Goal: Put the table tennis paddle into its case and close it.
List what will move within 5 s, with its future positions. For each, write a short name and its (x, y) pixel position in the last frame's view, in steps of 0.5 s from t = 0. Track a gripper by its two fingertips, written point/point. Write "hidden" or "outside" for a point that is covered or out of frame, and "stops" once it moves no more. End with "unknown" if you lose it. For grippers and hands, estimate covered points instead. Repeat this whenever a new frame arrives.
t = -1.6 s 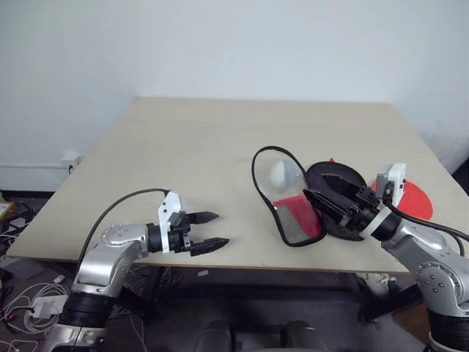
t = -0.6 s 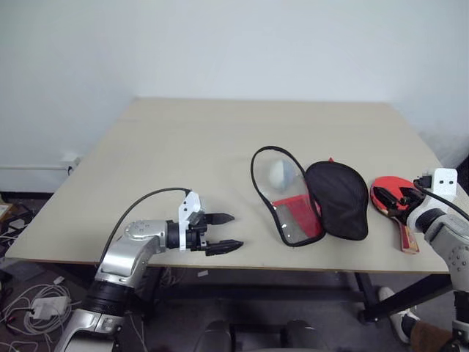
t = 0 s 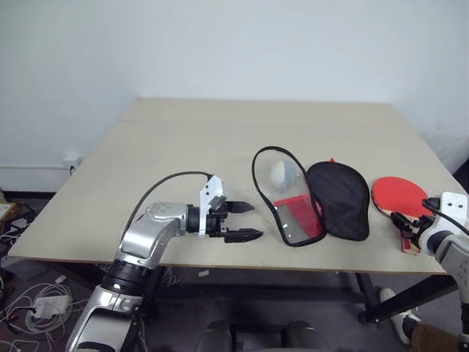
red table tennis paddle: (402, 205) (399, 203) (396, 202) (369, 194) (341, 186) (325, 188) (325, 189) (325, 189) (331, 189) (334, 191) (335, 191)
red and black paddle case: (311, 199) (310, 199) (309, 199) (308, 198) (307, 198) (303, 197) (303, 197) (303, 197) (312, 195) (332, 192) (335, 199)
left gripper: (255, 208)/(264, 233) (258, 206)/(267, 232) (258, 207)/(267, 232) (258, 209)/(267, 234) (257, 210)/(267, 236) (256, 213)/(266, 238) (244, 211)/(254, 234) (230, 208)/(240, 230) (264, 197)/(276, 219) (307, 193)/(321, 212) (307, 203)/(319, 206)
right gripper: (391, 213)/(417, 216) (393, 218)/(413, 218) (394, 221)/(407, 219) (368, 212)/(379, 210) (342, 203)/(351, 202) (324, 205)/(333, 204) (319, 190)/(337, 187) (313, 171)/(340, 165) (324, 150)/(351, 147) (340, 130)/(368, 129) (342, 132)/(369, 133)

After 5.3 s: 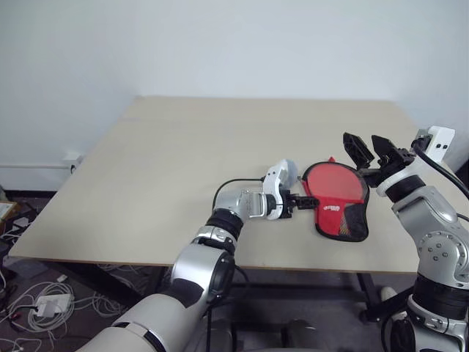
red table tennis paddle: (335, 191) (335, 191) (335, 191) (337, 191) (336, 201) (318, 212) (301, 224) (302, 230) (301, 228) stops
red and black paddle case: (336, 199) (336, 199) (336, 199) (338, 199) (337, 210) (318, 221) (300, 235) (302, 242) (301, 239) stops
blue and white plush keychain: (284, 173) (284, 173) (284, 173) (284, 173) (283, 176) (277, 177) (271, 182) (268, 187) stops
left gripper: (310, 202)/(320, 202) (319, 211)/(331, 212) (322, 218)/(336, 219) (321, 223)/(328, 223) (320, 236)/(325, 236) (287, 241)/(291, 241) (258, 261)/(263, 259) (261, 270)/(265, 268) (263, 264)/(269, 259) (263, 258)/(277, 248) (261, 246)/(276, 234)
right gripper: (344, 133)/(372, 135) (352, 139)/(380, 144) (360, 142)/(389, 147) (370, 145)/(401, 152) (368, 149)/(399, 156) (364, 150)/(395, 156) (363, 154)/(394, 160) (361, 158)/(393, 163) (360, 157)/(392, 162) stops

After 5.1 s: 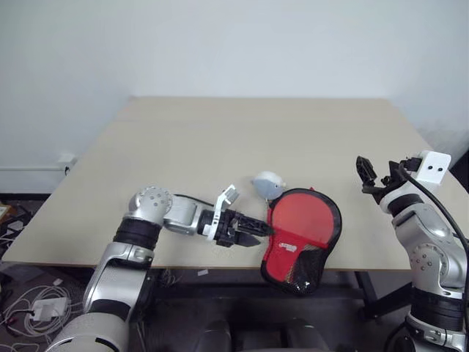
red table tennis paddle: (301, 227) (301, 227) (301, 227) (301, 227) (301, 227) (301, 227) (301, 227) (301, 227) (310, 230) (320, 238) (320, 241)
red and black paddle case: (300, 238) (300, 238) (300, 239) (300, 240) (300, 240) (300, 240) (300, 240) (300, 240) (308, 242) (316, 248) (316, 250)
blue and white plush keychain: (268, 186) (268, 186) (268, 186) (267, 186) (267, 186) (269, 181) (289, 167) (325, 175) (363, 194) (397, 230) (388, 263)
left gripper: (261, 243)/(275, 231) (291, 210)/(307, 223) (297, 209)/(312, 230) (294, 213)/(307, 238) (292, 216)/(305, 241) (292, 216)/(304, 241) (292, 216)/(304, 241) (293, 216)/(306, 241) (298, 216)/(312, 242) (309, 221)/(322, 247) (310, 224)/(324, 250)
right gripper: (358, 156)/(389, 161) (353, 151)/(385, 155) (325, 150)/(351, 150) (289, 148)/(309, 144) (255, 184)/(262, 180) (266, 184)/(270, 181) (285, 171)/(292, 168) (318, 174)/(326, 172) (357, 191)/(364, 190) (392, 233)/(399, 230) (382, 267)/(390, 263)

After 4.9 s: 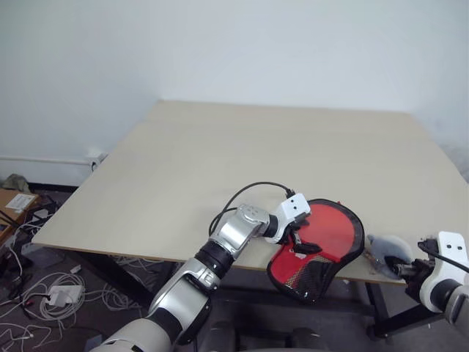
red table tennis paddle: (320, 239) (321, 247) (310, 249) stops
red and black paddle case: (316, 249) (314, 254) (303, 256) (302, 255) (302, 255) (302, 254) (301, 254) stops
blue and white plush keychain: (391, 257) (380, 287) (359, 288) (351, 291) (342, 293) (327, 298) (324, 296) (320, 295) (320, 294) (317, 297) (312, 315)
right gripper: (385, 260)/(392, 257) (372, 294)/(381, 290) (354, 295)/(362, 289) (351, 298)/(364, 289) (348, 302)/(366, 290) (339, 307)/(363, 293) (325, 303)/(348, 291) (312, 300)/(331, 288) (314, 296)/(325, 288) (314, 297)/(322, 291) (315, 319)/(322, 309)

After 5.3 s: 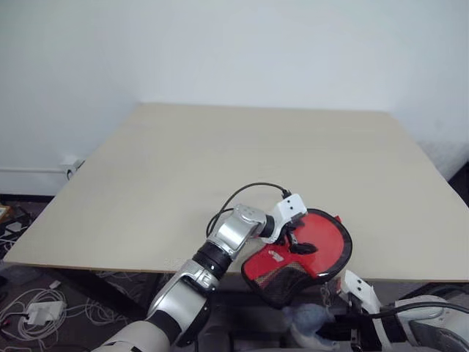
red table tennis paddle: (306, 249) (306, 249) (306, 249) (306, 249) (308, 249) (309, 249) (309, 248) (307, 246) (306, 244) (302, 236) (301, 220)
red and black paddle case: (297, 256) (297, 256) (297, 256) (297, 257) (299, 257) (301, 257) (301, 256) (299, 255) (298, 253) (295, 246) (296, 228)
blue and white plush keychain: (309, 326) (294, 330) (279, 336) (270, 339) (281, 329) (294, 310) (291, 306) (285, 319) (287, 324) (287, 317) (294, 302)
left gripper: (304, 224)/(318, 250) (300, 224)/(313, 251) (296, 225)/(309, 251) (294, 225)/(306, 251) (296, 225)/(309, 251) (298, 224)/(311, 250) (298, 222)/(311, 247) (295, 217)/(309, 239) (288, 214)/(303, 232) (275, 215)/(289, 227) (257, 210)/(269, 221)
right gripper: (315, 332)/(322, 320) (301, 336)/(308, 324) (289, 341)/(295, 329) (279, 344)/(285, 330) (286, 333)/(293, 307) (310, 279)/(318, 257) (335, 230)/(355, 218) (334, 222)/(355, 221) (331, 225)/(342, 229) (332, 214)/(337, 220) (333, 200)/(337, 206)

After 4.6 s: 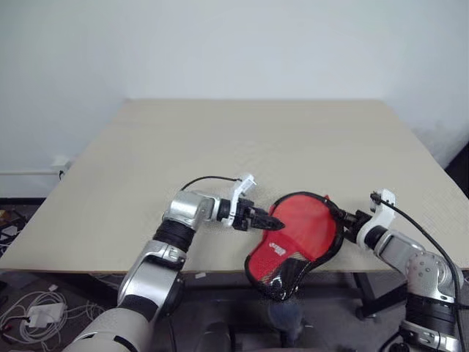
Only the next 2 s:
red table tennis paddle: (300, 232) (302, 217) (320, 196) (327, 189) (324, 191)
red and black paddle case: (294, 243) (296, 224) (313, 201) (320, 192) (317, 194)
blue and white plush keychain: (285, 315) (297, 298) (310, 249) (313, 233) (311, 241)
left gripper: (271, 216)/(285, 226) (254, 209)/(265, 220) (251, 215)/(260, 227) (254, 215)/(263, 228) (254, 211)/(264, 224)
right gripper: (330, 209)/(334, 215) (334, 197)/(337, 203) (355, 182)/(357, 189) (362, 181)/(363, 187) (353, 186)/(363, 182)

